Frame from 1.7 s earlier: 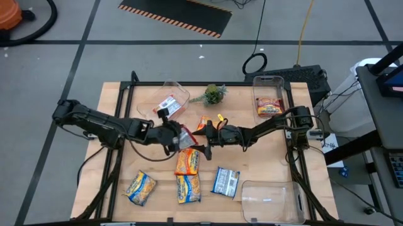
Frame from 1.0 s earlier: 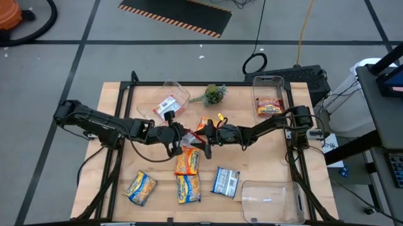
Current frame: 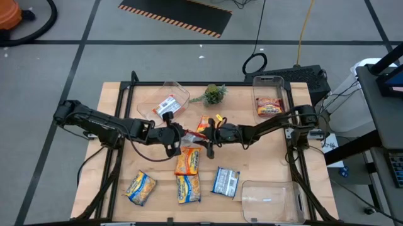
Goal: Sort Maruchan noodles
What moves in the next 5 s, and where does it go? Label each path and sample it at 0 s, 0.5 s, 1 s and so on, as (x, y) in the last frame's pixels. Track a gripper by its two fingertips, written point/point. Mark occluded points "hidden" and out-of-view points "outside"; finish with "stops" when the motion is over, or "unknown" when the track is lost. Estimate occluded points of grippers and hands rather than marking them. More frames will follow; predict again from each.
dark red noodle packet: (193, 138) (204, 129) (225, 113) (253, 95) (265, 90) (268, 91) (267, 94) stops
robot's left gripper: (187, 131)/(187, 132) (185, 122)/(188, 130) (186, 126)/(189, 134) (186, 126)/(189, 134) (190, 127)/(192, 135) (190, 125)/(193, 133) (190, 128)/(193, 136) (190, 131)/(193, 139) (190, 129)/(193, 136) (195, 127)/(198, 135) (195, 127)/(198, 138)
robot's right gripper: (193, 141)/(193, 136) (204, 135)/(205, 130) (231, 116)/(233, 112) (259, 98)/(263, 95) (271, 96)/(275, 93) (271, 98)/(276, 95) (270, 100)/(277, 95) (264, 105)/(273, 99) (254, 107)/(261, 100) (250, 110)/(255, 101) (247, 111)/(252, 102)

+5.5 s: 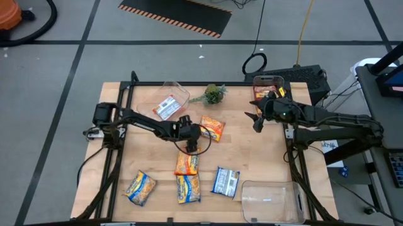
orange noodle packet: (212, 129) (213, 129) (214, 129) (210, 124) (203, 121) (191, 110) (171, 89) (169, 90) (169, 95) (168, 101) (167, 104)
robot's left gripper: (195, 128)/(197, 138) (198, 127)/(200, 135) (200, 131)/(200, 132) (198, 126)/(198, 127) (196, 123)/(196, 123) (186, 108)/(186, 108) (162, 91)/(162, 92) (162, 92)/(162, 92) (161, 98)/(162, 98) (160, 102)/(160, 103) (154, 101)/(160, 105)
robot's right gripper: (245, 112)/(250, 102) (245, 113)/(250, 103) (246, 113)/(251, 104) (247, 114)/(251, 104) (247, 114)/(252, 105) (247, 115)/(252, 105) (247, 115)/(252, 105) (247, 115)/(252, 105) (247, 115)/(252, 105) (247, 115)/(252, 105) (233, 126)/(235, 117)

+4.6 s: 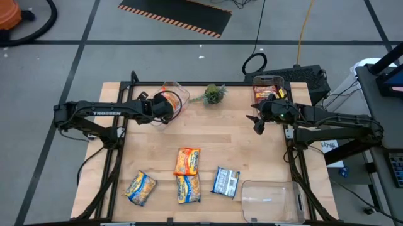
robot's left gripper: (160, 103)/(160, 103) (153, 101)/(159, 105) (156, 107)/(163, 113) (164, 124)/(169, 131) (171, 134)/(175, 142) (177, 133)/(180, 141) (179, 124)/(182, 133) stops
robot's right gripper: (246, 115)/(251, 106) (230, 134)/(230, 125) (220, 157)/(219, 147) (218, 176)/(217, 165) (222, 181)/(222, 169) (220, 184)/(220, 173) (213, 197)/(211, 186) (212, 195)/(210, 184) (213, 191)/(212, 184) (214, 189)/(213, 186) (213, 188)/(213, 188)

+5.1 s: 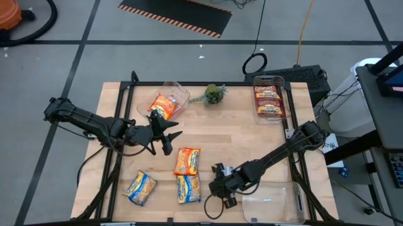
blue noodle packet: (227, 180) (233, 185) (240, 191) (251, 197) (258, 201) (263, 202) (269, 201) (273, 200) stops
robot's left gripper: (179, 123)/(183, 132) (179, 126)/(182, 134) (182, 128)/(185, 137) (182, 134)/(184, 143) (182, 136)/(183, 145) (182, 136)/(183, 145) (181, 136)/(183, 145) (181, 136)/(183, 145) (186, 145)/(186, 155) (191, 154)/(192, 164) (181, 159)/(183, 168)
robot's right gripper: (213, 189)/(213, 189) (219, 186)/(219, 186) (240, 192)/(240, 192) (255, 202)/(255, 202) (257, 204)/(257, 204) (259, 198)/(259, 197) (265, 197)/(264, 195) (264, 187)/(263, 184) (258, 184)/(257, 181) (252, 175)/(251, 172) (250, 170)/(249, 167)

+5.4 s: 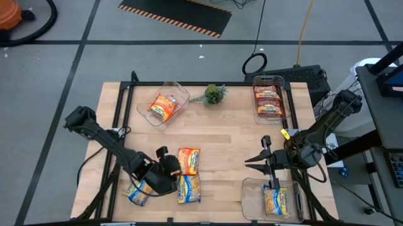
orange noodle packet: (188, 161) (188, 161) (188, 161) (189, 160) (191, 157) (193, 154) (196, 152) (193, 147) (185, 136) (182, 121) (175, 110)
robot's left gripper: (180, 164)/(182, 173) (175, 166)/(178, 174) (170, 163)/(174, 171) (170, 165)/(176, 176) (171, 157)/(177, 168) (176, 154)/(180, 162) (181, 156)/(181, 156) (180, 147)/(180, 147) (180, 129)/(180, 129) (177, 115)/(177, 116) (168, 101)/(168, 101)

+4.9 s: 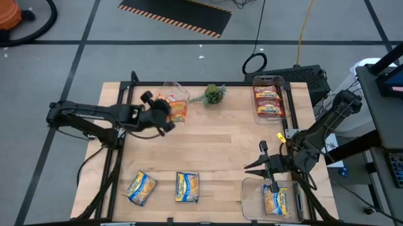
orange noodle packet: (176, 111) (172, 106) (167, 100) (164, 98) (163, 102) (161, 106) stops
robot's left gripper: (170, 104)/(170, 104) (158, 89)/(158, 89) (157, 84)/(157, 84) (160, 87)/(160, 88) (153, 98)/(154, 99) (145, 109)/(148, 112) (143, 117)/(146, 119) (152, 127)/(155, 130) (158, 131)/(160, 134) (166, 139)/(168, 143) (170, 151)/(172, 155)
robot's right gripper: (245, 171)/(245, 169) (245, 171)/(245, 169) (245, 171)/(245, 169) (245, 171)/(244, 169) (245, 172)/(244, 169) (244, 170)/(244, 168) (237, 170)/(237, 168) (221, 172)/(221, 169) (203, 192)/(202, 187) (199, 181)/(198, 172) (197, 182)/(194, 173)

